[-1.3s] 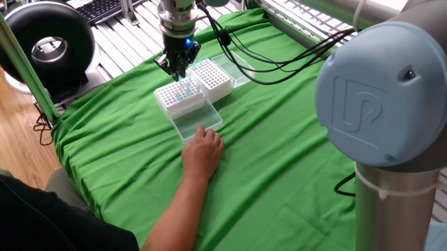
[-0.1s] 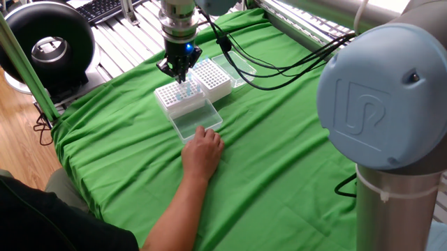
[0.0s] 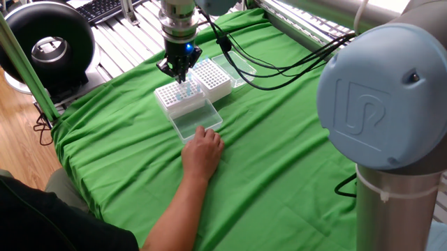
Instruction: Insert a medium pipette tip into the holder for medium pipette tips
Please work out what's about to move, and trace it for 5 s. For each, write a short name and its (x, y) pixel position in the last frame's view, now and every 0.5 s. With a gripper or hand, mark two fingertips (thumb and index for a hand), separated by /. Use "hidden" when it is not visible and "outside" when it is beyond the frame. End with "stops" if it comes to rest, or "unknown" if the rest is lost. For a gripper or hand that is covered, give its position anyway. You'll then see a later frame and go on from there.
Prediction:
blue pipette tip: (181, 86) (182, 77) (183, 68) (185, 57) (191, 51) (198, 47) (198, 49) (197, 51) (197, 54) (197, 57) (197, 59)
gripper: (180, 81)/(180, 81) (179, 77)/(179, 77) (179, 65)/(179, 65) (182, 50)/(182, 50) (191, 38)/(191, 37) (196, 37)/(196, 37) (196, 39)/(196, 39) (194, 41)/(194, 41) (193, 44)/(193, 44) (194, 47)/(194, 47) (195, 50)/(196, 50)

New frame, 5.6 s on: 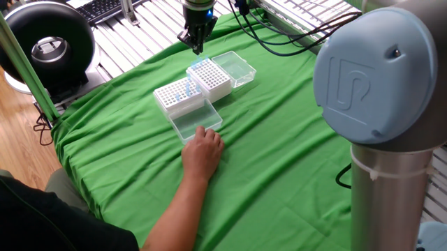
gripper: (197, 53)/(197, 53) (194, 57)/(199, 53) (193, 59)/(198, 55) (184, 64)/(190, 61) (180, 72)/(187, 68) (184, 76)/(190, 71) (184, 77)/(190, 73) (185, 77)/(188, 75) (189, 76)/(190, 76) (189, 73)/(189, 73) (186, 72)/(186, 72)

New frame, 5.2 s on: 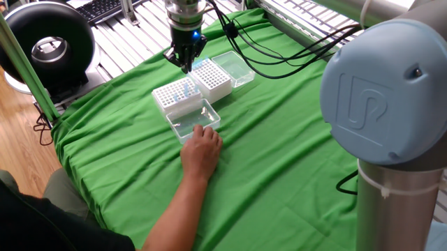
blue pipette tip: (188, 79) (188, 76) (187, 70) (188, 61) (193, 47) (197, 43) (202, 42) (203, 45) (202, 48) (203, 50) (204, 52)
human hand: (188, 141)/(198, 125) (178, 133)/(190, 114) (162, 124)/(170, 104) (163, 128)/(171, 109) (161, 126)/(168, 108) stops
gripper: (186, 71)/(186, 71) (186, 68)/(186, 68) (185, 64)/(185, 63) (184, 55)/(185, 54) (189, 41)/(189, 40) (193, 32)/(194, 32) (198, 33)/(198, 33) (199, 36)/(199, 35) (198, 39)/(198, 38) (199, 42)/(199, 41) (200, 44)/(200, 44)

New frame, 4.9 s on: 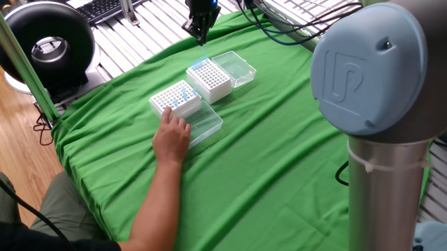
blue pipette tip: (204, 52) (204, 54) (205, 55) (204, 57) (204, 59) (205, 63) stops
gripper: (200, 44)/(200, 44) (201, 45)/(201, 45) (201, 47)/(201, 47) (201, 48)/(201, 48) (199, 50)/(202, 48) (198, 54)/(203, 49) (196, 58)/(201, 54) (184, 69)/(191, 65) (177, 79)/(185, 75) (173, 86)/(181, 82) (175, 89)/(183, 86)

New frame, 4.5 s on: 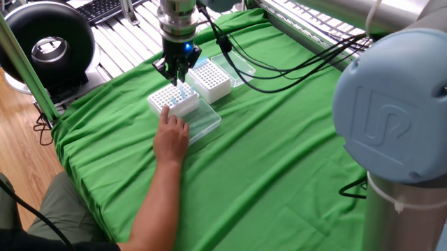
blue pipette tip: (183, 93) (183, 93) (183, 93) (183, 93) (183, 93) (183, 93) (184, 94) (184, 95) (186, 93) (185, 83) (188, 68)
human hand: (160, 125)/(166, 105) (160, 125)/(166, 105) (160, 125)/(166, 105) (160, 125)/(166, 105) (160, 125)/(166, 105) (160, 125)/(166, 105) (160, 125)/(167, 106) (160, 125)/(167, 106) (161, 125)/(168, 106) (161, 125)/(167, 107) (182, 106)/(192, 91)
gripper: (173, 85)/(181, 81) (174, 89)/(182, 85) (177, 90)/(185, 86) (176, 89)/(184, 85) (176, 88)/(183, 85) (176, 89)/(183, 85) (178, 90)/(184, 87) (182, 90)/(184, 89) (185, 87)/(185, 86) (183, 77)/(184, 77) (183, 61)/(183, 61)

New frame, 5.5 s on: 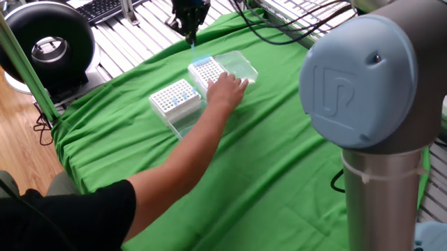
blue pipette tip: (201, 65) (213, 63) stops
blue pipette tip: (207, 62) (219, 64) stops
blue pipette tip: (193, 52) (199, 48) (207, 49) (211, 53) (211, 55) (211, 57) (211, 58) (213, 58) (214, 58) (215, 58) (219, 59)
white lidded tip box with row of blue tips: (222, 75) (223, 82) stops
human hand: (210, 81)/(224, 73) (205, 82)/(220, 75) (109, 69)/(125, 53) outside outside outside outside outside outside outside outside
gripper: (191, 43)/(191, 43) (196, 38)/(197, 38) (204, 39)/(205, 39) (208, 44)/(208, 44) (208, 48)/(208, 47) (208, 50)/(208, 49) (210, 51)/(210, 51) (211, 50)/(211, 50) (212, 50)/(212, 50) (214, 50)/(214, 50) (217, 51)/(217, 51)

